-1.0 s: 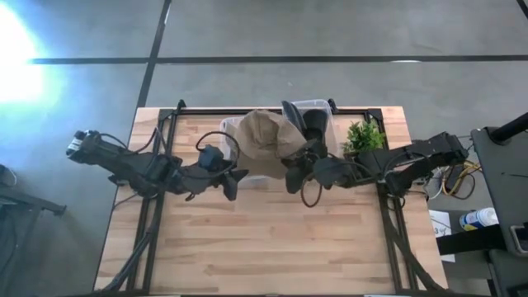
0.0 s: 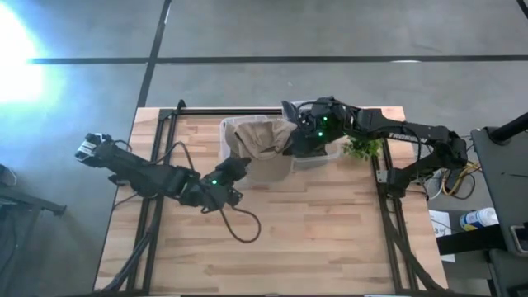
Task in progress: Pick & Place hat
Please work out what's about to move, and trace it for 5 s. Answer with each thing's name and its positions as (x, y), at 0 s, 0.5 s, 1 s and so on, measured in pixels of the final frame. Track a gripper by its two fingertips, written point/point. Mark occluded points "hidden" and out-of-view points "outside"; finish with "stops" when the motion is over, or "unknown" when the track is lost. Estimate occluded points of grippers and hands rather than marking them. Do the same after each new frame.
tan hat: (262, 148) (258, 146) (250, 145) (254, 140) (256, 137) (249, 140) (251, 147) (254, 154) stops
clear plastic bin: (245, 151) (245, 151) (245, 151) (247, 151) (247, 151) (247, 151) (251, 151) (255, 152) stops
robot's left gripper: (249, 159)/(244, 163) (252, 161)/(249, 163) (250, 161)/(250, 161) (244, 131)/(245, 131) (246, 126)/(246, 126) (234, 129)/(234, 129) (255, 152)/(255, 152) (262, 155)/(262, 155) (248, 152)/(255, 158) (230, 163)/(232, 173) (220, 172)/(219, 182)
robot's right gripper: (284, 153)/(284, 153) (275, 150)/(275, 150) (280, 153)/(282, 153) (302, 139)/(307, 138) (307, 135)/(311, 133) (307, 137)/(312, 135) (307, 138)/(312, 136) (309, 140)/(315, 138) (309, 144)/(314, 141) (336, 154)/(339, 146) (345, 168)/(346, 161)

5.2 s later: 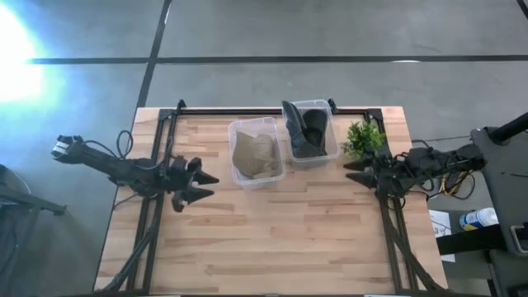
robot's left gripper: (216, 178)/(212, 189) (200, 174)/(194, 185) (199, 175)/(194, 186) (206, 180)/(202, 191) (207, 161)/(209, 173) (208, 165)/(208, 178) stops
robot's right gripper: (345, 175)/(343, 167) (342, 179)/(341, 171) (335, 180)/(336, 173) (335, 180)/(335, 173) (335, 180)/(335, 173) (335, 180)/(335, 173) (335, 180)/(335, 173) (338, 184)/(337, 176) (336, 186)/(334, 177) stops

